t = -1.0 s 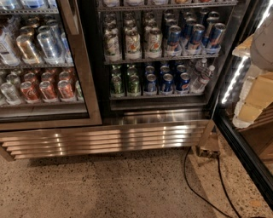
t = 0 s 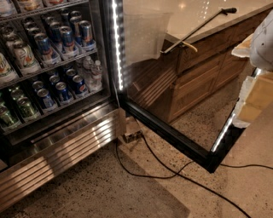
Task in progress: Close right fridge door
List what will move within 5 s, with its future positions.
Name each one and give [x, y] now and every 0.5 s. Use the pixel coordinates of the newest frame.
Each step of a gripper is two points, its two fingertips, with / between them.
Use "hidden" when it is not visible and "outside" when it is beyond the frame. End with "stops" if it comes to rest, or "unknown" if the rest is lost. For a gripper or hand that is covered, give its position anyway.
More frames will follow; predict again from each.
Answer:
glass fridge door with steel frame: [188, 72] [183, 67] [177, 62] [118, 57] [96, 59] [94, 65] [92, 72] [106, 76] [119, 81] stops
robot gripper: [232, 52]/[238, 125] [234, 52]/[239, 126] [234, 52]/[239, 126] [233, 52]/[239, 126] [233, 52]/[239, 126] [233, 52]/[239, 126] [233, 52]/[239, 126] [233, 52]/[239, 126] [233, 52]/[239, 126] [230, 54]/[235, 122] [221, 58]/[226, 106]

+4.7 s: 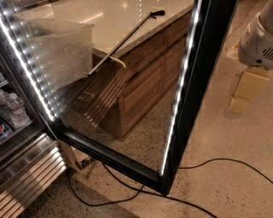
glass fridge door with steel frame: [119, 81] [119, 81] [131, 85] [148, 92] [181, 94] [196, 94] [192, 89] [188, 81] [200, 68] [204, 65] [207, 69]
robot gripper: [227, 55]/[231, 117] [218, 60]/[223, 100] [212, 71]/[218, 99] [208, 85]/[212, 104] [207, 93]/[210, 107] [206, 93]/[208, 107] [207, 94]/[209, 107] [209, 95]/[211, 107] [207, 95]/[209, 107] [206, 95]/[208, 107] [207, 96]/[210, 108]

